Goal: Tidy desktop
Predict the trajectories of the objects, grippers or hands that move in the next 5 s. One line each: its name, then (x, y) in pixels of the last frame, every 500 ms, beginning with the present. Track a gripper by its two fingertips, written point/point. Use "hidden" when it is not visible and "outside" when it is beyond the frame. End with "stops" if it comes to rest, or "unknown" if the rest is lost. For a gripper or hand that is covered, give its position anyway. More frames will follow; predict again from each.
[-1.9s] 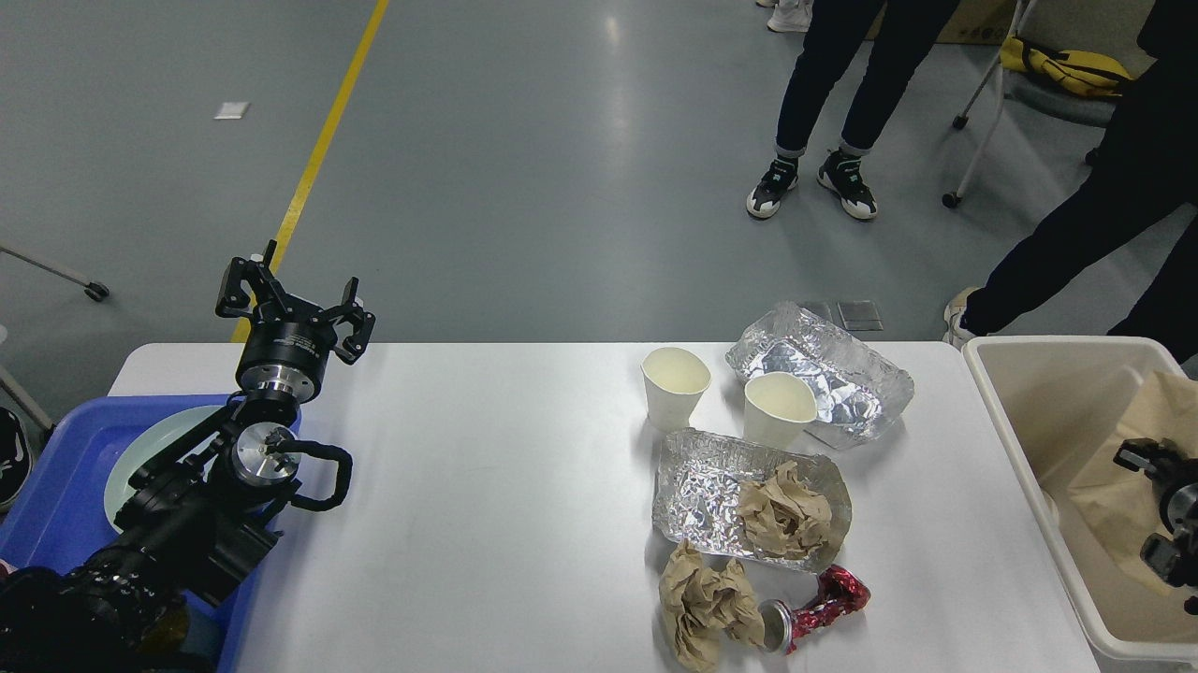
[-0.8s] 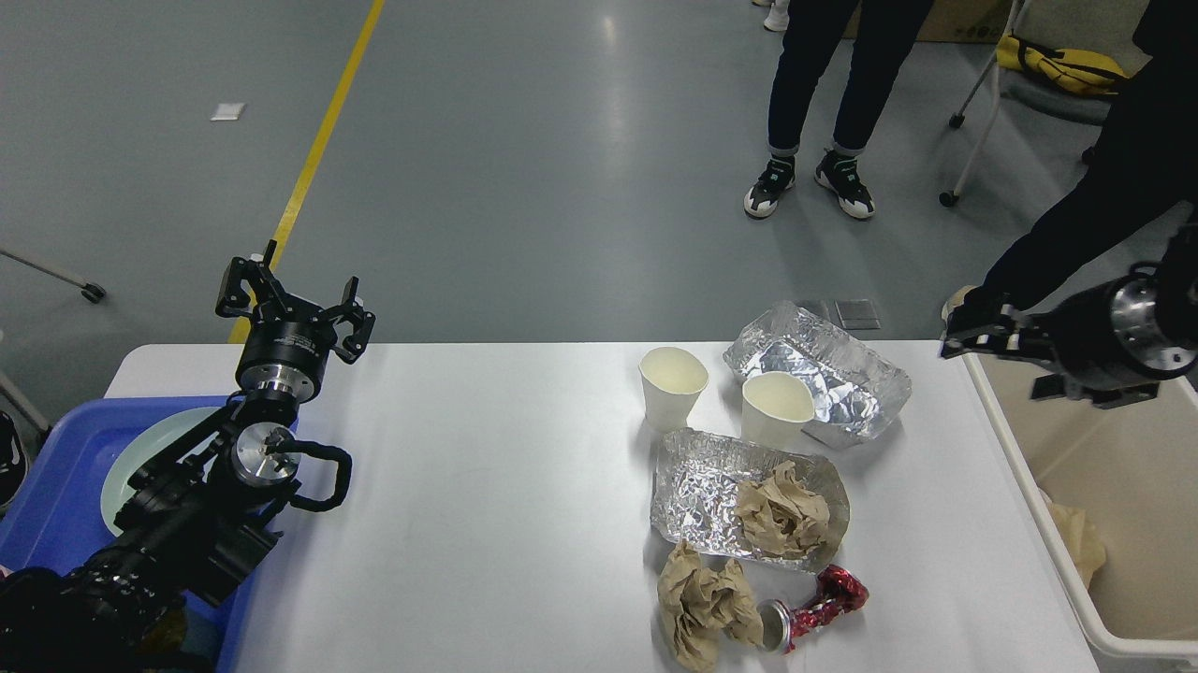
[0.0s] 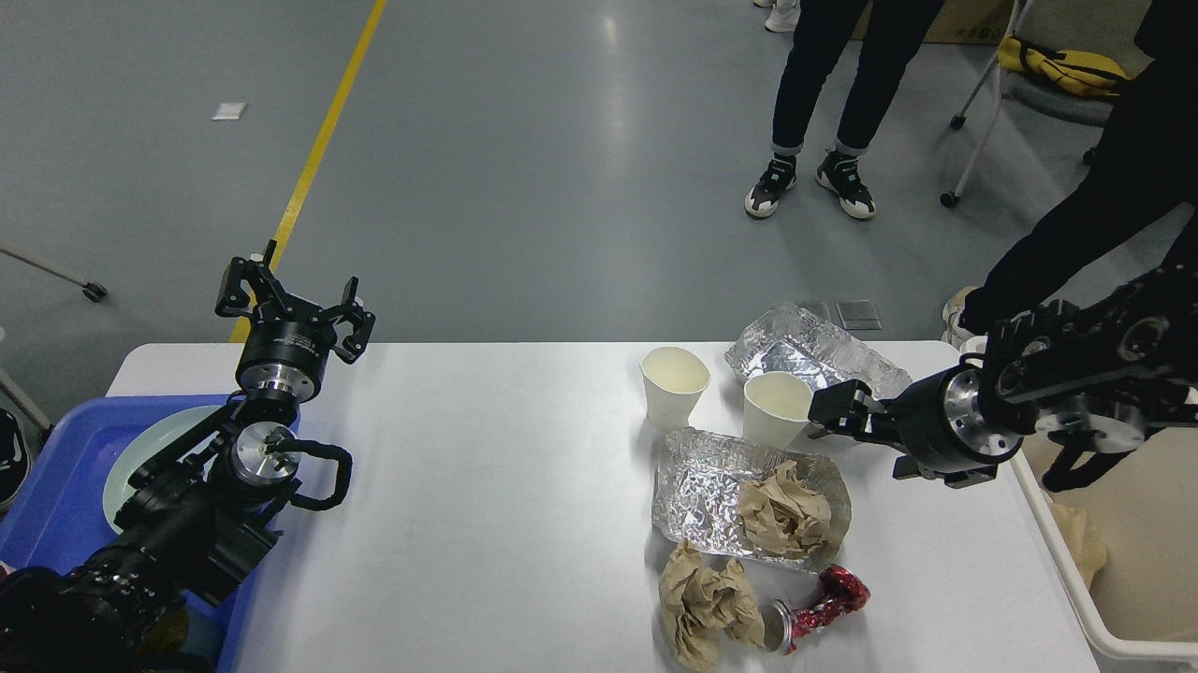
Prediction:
aluminum foil tray: (749, 497) (749, 497) (749, 497) (768, 511) (755, 510) (734, 439) (781, 373) (961, 347) (1115, 404) (1116, 505) (1101, 551)
crumpled brown paper: (784, 512) (784, 512) (784, 512) (803, 523) (784, 516) (743, 437) (767, 374) (939, 347) (1096, 407) hidden hidden
right gripper: (812, 423)/(897, 471) (836, 478)/(915, 529) (833, 517)/(902, 568) (841, 515)/(860, 539) (836, 499)/(844, 519) (841, 427)/(839, 447) (897, 358)/(892, 374) (1072, 341)/(1067, 360) outside outside (1115, 316)/(1166, 360)

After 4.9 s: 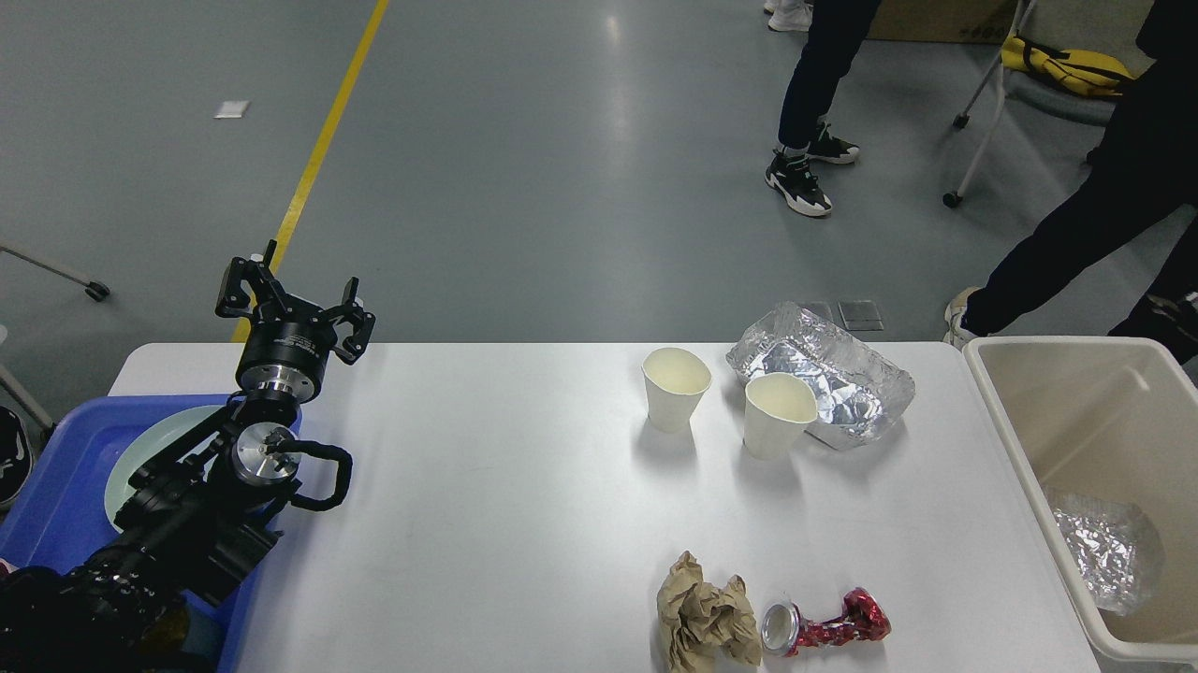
white paper cup: (777, 411) (777, 411) (777, 411) (777, 411) (777, 411) (780, 410) (785, 408) (803, 413) (800, 409) (911, 388) (1081, 420)
right gripper: (1149, 303)/(1196, 350) (912, 390)/(993, 420) (872, 415)/(957, 448) (854, 395)/(924, 449) (809, 386)/(871, 446) (797, 389)/(839, 440) (796, 393)/(810, 432) (817, 400)/(823, 434) (838, 380)/(836, 410) (947, 363)/(948, 389) (1080, 411)/(1088, 438)

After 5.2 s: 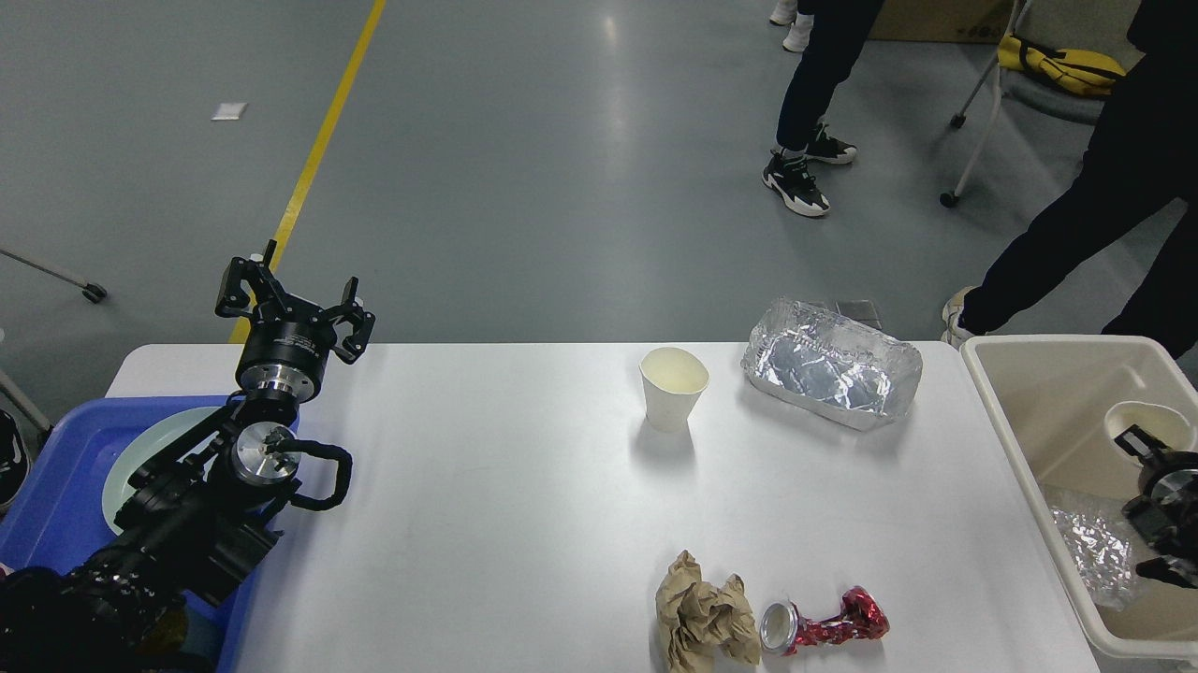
white paper cup: (1138, 439) (1066, 514) (1065, 508) (1063, 510) (1063, 510) (1063, 510) hidden hidden hidden hidden hidden
aluminum foil tray: (835, 363) (835, 363) (835, 363) (835, 363) (835, 363) (835, 363) (835, 363) (835, 363) (822, 377) (828, 401) (820, 458)
right gripper: (1121, 437)/(1131, 464) (1095, 445)/(1099, 569) (971, 367)/(1009, 456) (816, 275)/(899, 313) (776, 371)/(867, 398) (856, 405)/(914, 478) (870, 382)/(895, 441) (871, 381)/(881, 415) (884, 392)/(886, 416) (896, 391)/(896, 415) (891, 383)/(889, 404)

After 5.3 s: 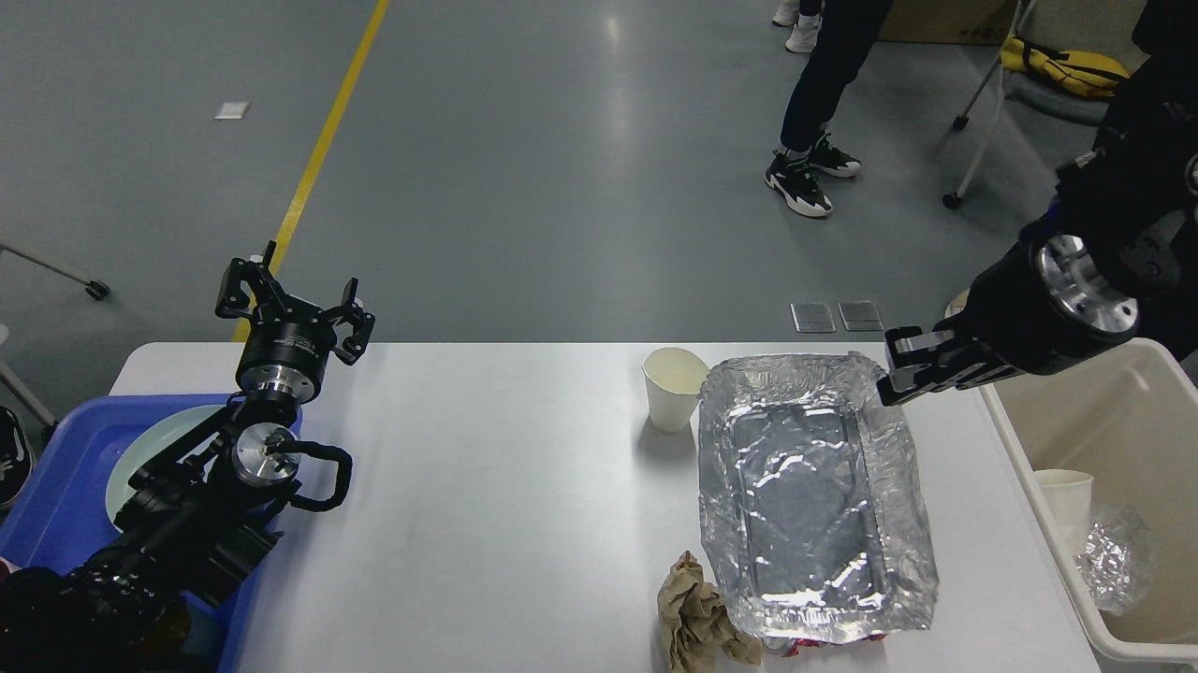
aluminum foil tray: (814, 497) (1109, 391) (1125, 453) (1124, 501) (1121, 546) stops
right gripper: (887, 378)/(884, 396) outside (1183, 497)/(1191, 512) (1034, 415)/(1077, 442) (860, 319)/(944, 359) (851, 446)/(934, 506) (822, 573)/(891, 656) (812, 590)/(843, 648) (817, 594)/(829, 636) (812, 586)/(838, 644) (807, 578)/(846, 652)

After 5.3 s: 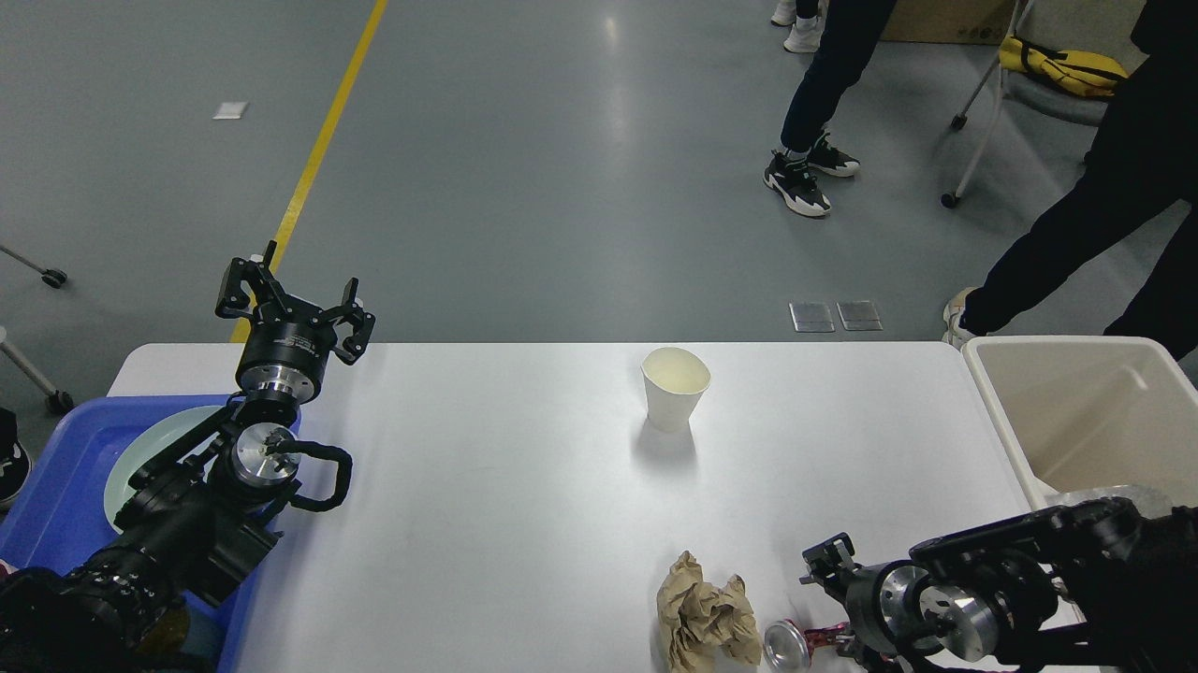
crushed red can: (824, 643) (821, 643) (819, 629) (841, 586) (844, 471) (882, 376) (949, 365) hidden (1074, 470) (1024, 443) hidden
right gripper: (805, 574)/(850, 656) (806, 585)/(838, 650) (816, 597)/(828, 635) (843, 558)/(853, 583) (839, 437)/(846, 462) (865, 337)/(872, 365) (978, 346)/(990, 386) (1151, 413)/(1170, 502) (1098, 404)/(1130, 488) (941, 354)/(1025, 396) (841, 456)/(920, 509)

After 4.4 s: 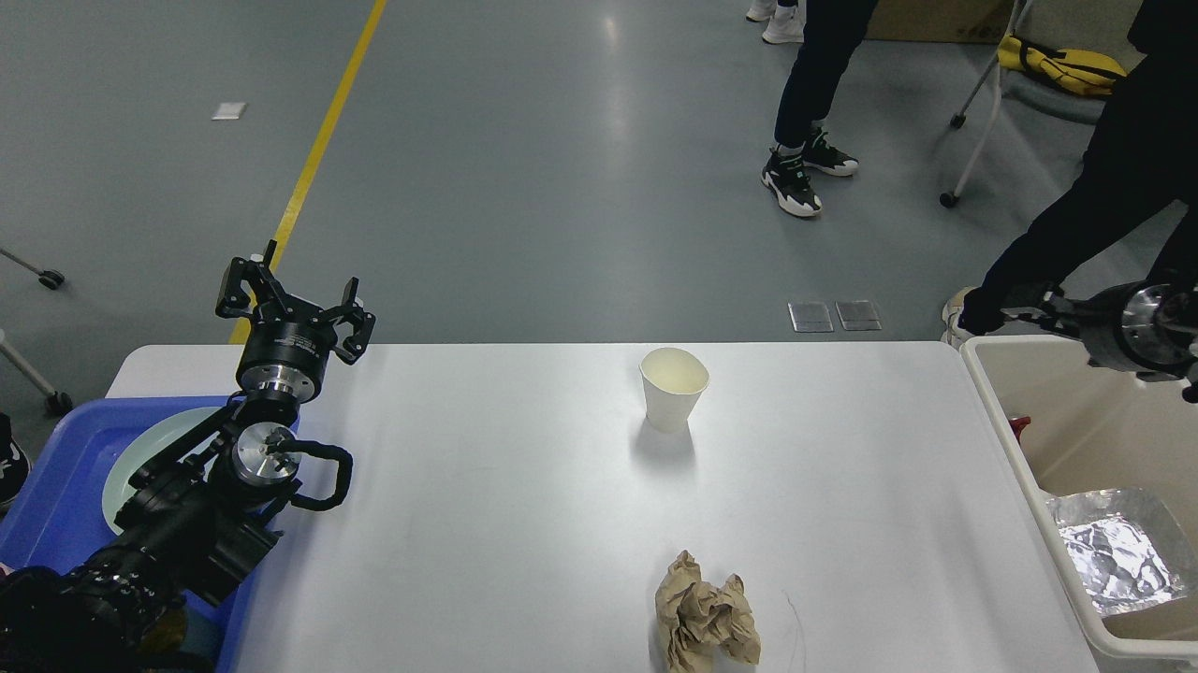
crushed red can: (1018, 437) hidden hidden hidden (1045, 458) stops
crumpled brown paper: (708, 615) (708, 615) (708, 615) (698, 618) (686, 622) (713, 607) (906, 452) (942, 363) (1138, 379) (1163, 437) hidden
right gripper: (1007, 310)/(1089, 357) (858, 437)/(938, 488) (774, 531)/(849, 595) (722, 561)/(785, 628) (664, 590)/(712, 659) (706, 582)/(732, 631) (885, 436)/(891, 459) (918, 356)/(921, 380) (1087, 378)/(1105, 401) (1100, 439)/(1117, 524) (1033, 316)/(1098, 377)

